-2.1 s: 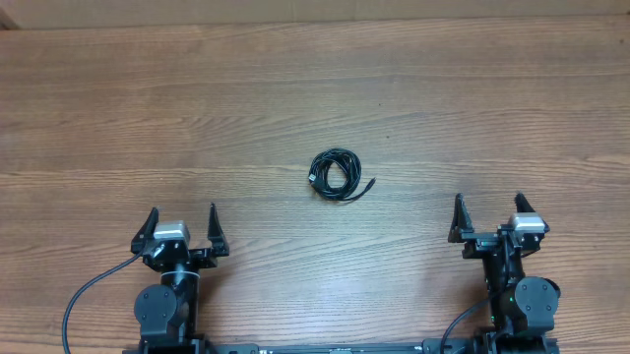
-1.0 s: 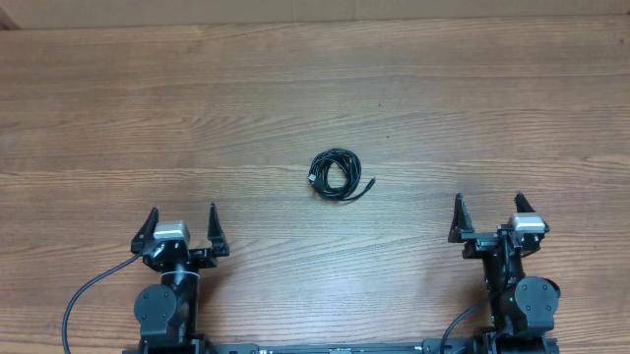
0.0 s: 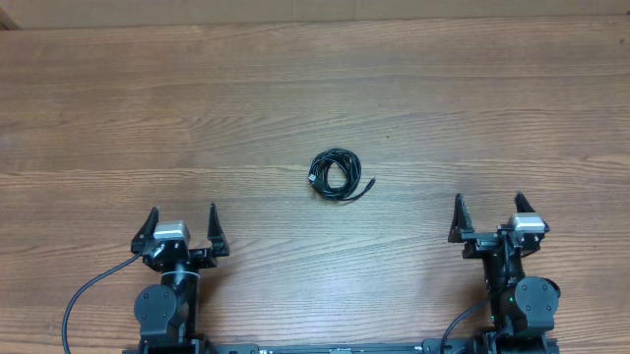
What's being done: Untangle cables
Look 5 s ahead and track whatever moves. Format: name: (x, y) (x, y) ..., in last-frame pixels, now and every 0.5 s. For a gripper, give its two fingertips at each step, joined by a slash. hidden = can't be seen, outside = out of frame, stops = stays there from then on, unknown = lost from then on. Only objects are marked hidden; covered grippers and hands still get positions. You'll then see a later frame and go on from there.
robot's left gripper: (158, 211)/(211, 206) (158, 211)/(211, 206) (197, 207)/(238, 209) (177, 189)/(223, 219) (204, 182)/(251, 189) (244, 196)/(296, 189) (259, 175)/(314, 168) (289, 182)/(337, 175) (309, 188)/(343, 182) (311, 192)/(336, 187) (319, 185)/(334, 182)

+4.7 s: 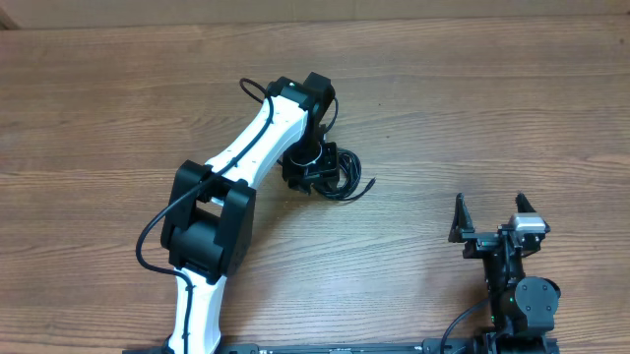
black cable with silver plugs: (334, 174) (334, 174) (320, 165) (298, 156) (267, 169) (267, 171) (267, 171) (267, 171) (266, 173) (269, 167) (286, 143)
long thin black cable: (339, 176) (339, 176) (325, 169) (302, 163) (265, 174) (265, 175) (265, 175) (265, 175) (264, 177) (268, 172) (287, 148)
robot's left gripper: (312, 192)/(335, 188) (319, 182)/(332, 180) (301, 180)/(302, 180) (304, 132)/(308, 131) (284, 162)/(291, 161) (280, 157)/(315, 153) (258, 167)/(281, 166) (260, 164)/(280, 164) (262, 175)/(278, 176) (270, 164)/(271, 164) (270, 144)/(270, 144)

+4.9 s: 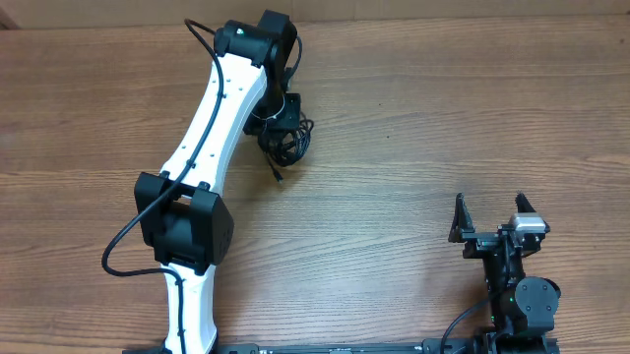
black cable with silver plugs: (285, 140) (290, 154) (294, 166) (294, 166) (294, 166) (294, 166) (294, 166) (296, 165) (302, 159) (308, 153) (312, 149)
long thin black cable: (286, 146) (290, 159) (292, 169) (292, 169) (292, 169) (292, 169) (292, 169) (294, 168) (302, 163) (310, 158) (316, 154)
robot's left gripper: (279, 139)/(279, 139) (293, 159)/(293, 159) (275, 153)/(322, 152) (276, 152)/(324, 152) (278, 149)/(325, 149) (278, 146)/(315, 146) (281, 153)/(310, 154) (291, 157)/(309, 157) (291, 162)/(303, 162) (298, 168)/(298, 168) (313, 125)/(313, 125)
robot's right gripper: (461, 197)/(516, 196) (461, 197)/(516, 196) (461, 197)/(516, 196) (450, 199)/(502, 192) (428, 256)/(451, 206) (467, 233)/(520, 203) (414, 201)/(439, 193) (391, 190)/(416, 197) (372, 193)/(405, 199) (362, 193)/(398, 198) (365, 186)/(405, 195)

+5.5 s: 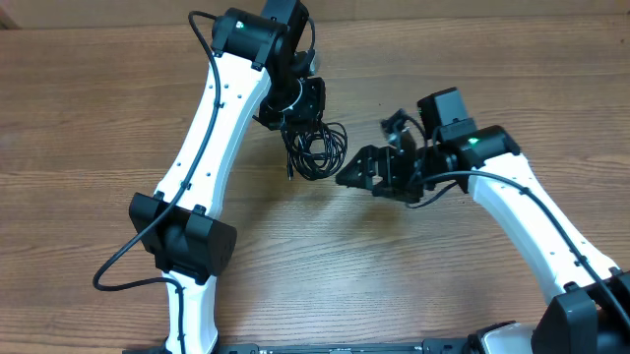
black cable with silver plugs: (313, 148) (317, 153) (306, 159) (286, 166) (299, 167) (311, 140) (264, 125) (245, 154) (250, 156) (259, 148) (260, 148)
long thin black cable: (317, 151) (322, 158) (313, 168) (294, 180) (297, 183) (312, 179) (318, 178) stops
robot's left gripper: (315, 129)/(315, 129) (323, 135)/(324, 135) (318, 139)/(318, 139) (294, 138)/(294, 138) (313, 140)/(314, 140) (324, 118)/(324, 118) (262, 99)/(263, 99) (254, 133)/(254, 133) (238, 133)/(238, 133) (270, 130)/(270, 130) (255, 132)/(256, 132)
robot's right gripper: (338, 184)/(369, 192) (328, 175)/(352, 180) (358, 172)/(363, 174) (388, 195)/(388, 195) (375, 199)/(384, 203) (377, 207)/(388, 211) (376, 207)/(388, 211) (365, 211)/(400, 223) (361, 211)/(402, 225) (359, 206)/(400, 220) (360, 206)/(400, 220)

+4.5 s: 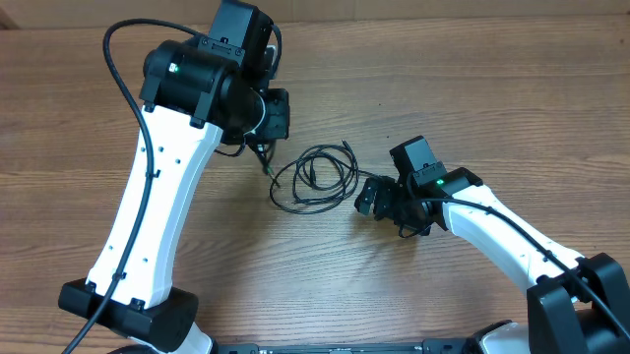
robot's left gripper: (270, 130)/(270, 130) (255, 132)/(256, 132) (235, 144)/(257, 143) (240, 141)/(265, 138) (185, 126)/(247, 113) (215, 151)/(273, 145) (235, 154)/(289, 147) (265, 159)/(313, 161) (270, 159)/(310, 167) (285, 176)/(294, 179) (290, 141)/(290, 141)

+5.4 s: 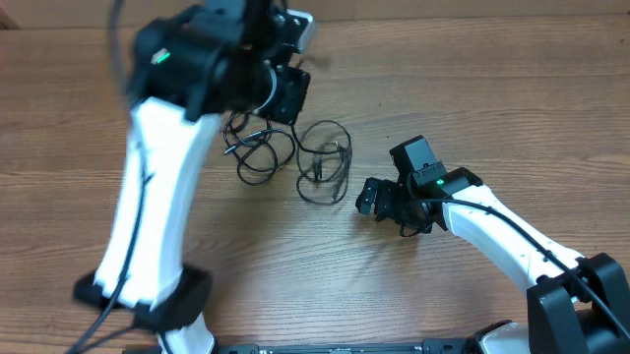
long thin black cable: (322, 157) (316, 146) (311, 136) (325, 112) (310, 143) (290, 171) (281, 195) (278, 207) (285, 205) (293, 203) (295, 202)
robot's left gripper: (296, 100)/(296, 100) (245, 97)/(246, 97) outside (256, 19)/(256, 19) outside (236, 51)/(237, 51) (284, 30)/(285, 30) (300, 73)/(301, 73) (340, 100)/(345, 100) (320, 117)/(369, 117) (294, 118)/(343, 116)
robot's right gripper: (360, 206)/(402, 218) (361, 206)/(402, 218) (361, 206)/(403, 218) (362, 206)/(403, 218) (362, 207)/(404, 219) (362, 206)/(403, 218) (349, 206)/(388, 219) (361, 207)/(402, 220) (368, 206)/(409, 217) stops

